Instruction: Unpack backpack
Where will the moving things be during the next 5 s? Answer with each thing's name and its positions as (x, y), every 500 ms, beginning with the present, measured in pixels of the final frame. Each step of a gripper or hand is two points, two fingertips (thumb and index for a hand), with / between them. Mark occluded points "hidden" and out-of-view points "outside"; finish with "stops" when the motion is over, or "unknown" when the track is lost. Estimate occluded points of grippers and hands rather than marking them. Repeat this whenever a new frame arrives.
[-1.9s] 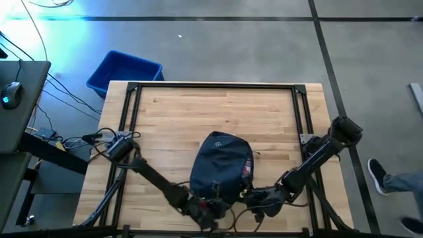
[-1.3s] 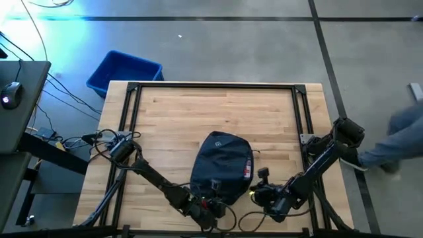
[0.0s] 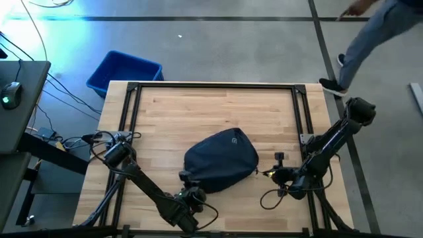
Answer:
dark navy zippered bag: (221, 161) (222, 160) (222, 160) (222, 160) (223, 161) (223, 162) (222, 162) (220, 163) (210, 170) (193, 181) (177, 193)
passerby's hand: (346, 15)/(336, 20) (356, 3)/(352, 6) outside outside outside outside outside outside outside outside outside
robot's left gripper: (204, 180)/(204, 180) (207, 183)/(209, 189) (227, 206)/(228, 212) (226, 193)/(228, 198) (219, 177)/(222, 181) (210, 162)/(213, 165) (204, 159)/(207, 163) (197, 157)/(200, 160) (182, 186)/(183, 188) (148, 188)/(148, 188) (159, 204)/(159, 204)
robot's right gripper: (263, 174)/(263, 174) (263, 176)/(263, 171) (266, 206)/(262, 197) (255, 187)/(254, 178) (249, 173)/(248, 166) (249, 177)/(247, 171) (245, 176)/(243, 169) (243, 168)/(242, 162) (223, 180)/(222, 174) (188, 213)/(185, 207) (222, 188)/(221, 182)

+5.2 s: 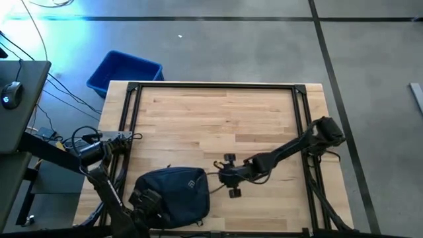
dark navy zippered bag: (171, 198) (161, 201) (156, 200) (162, 199) (155, 201) stops
robot's left gripper: (161, 201)/(161, 201) (147, 208)/(147, 208) (139, 206)/(139, 206) (152, 206)/(152, 206) (138, 211)/(138, 211) (186, 180)/(186, 180) (185, 122)/(185, 122) (177, 123)/(177, 123) (174, 122)/(174, 122) (174, 122)/(174, 122) (167, 120)/(167, 120)
robot's right gripper: (221, 181)/(220, 176) (197, 197)/(196, 192) (196, 192)/(195, 186) (199, 195)/(199, 194) (190, 202)/(190, 202) (214, 174)/(214, 174) (253, 132)/(253, 132) (254, 125)/(254, 125) (263, 110)/(263, 110) (264, 112)/(264, 112) (266, 121)/(266, 121)

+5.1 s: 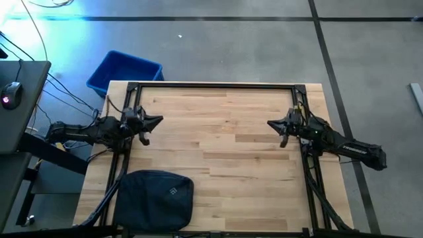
robot's left gripper: (164, 118)/(164, 118) (165, 124)/(165, 124) (165, 120)/(165, 120) (165, 123)/(165, 123) (166, 124)/(166, 124) (167, 142)/(167, 142) stops
robot's right gripper: (267, 122)/(267, 122) (267, 127)/(267, 127) (266, 136)/(266, 136) (266, 138)/(266, 138) (265, 130)/(265, 130) (265, 130)/(265, 130) (265, 130)/(265, 130) (271, 149)/(271, 149) (263, 147)/(263, 147) (261, 149)/(261, 149) (266, 147)/(266, 147)

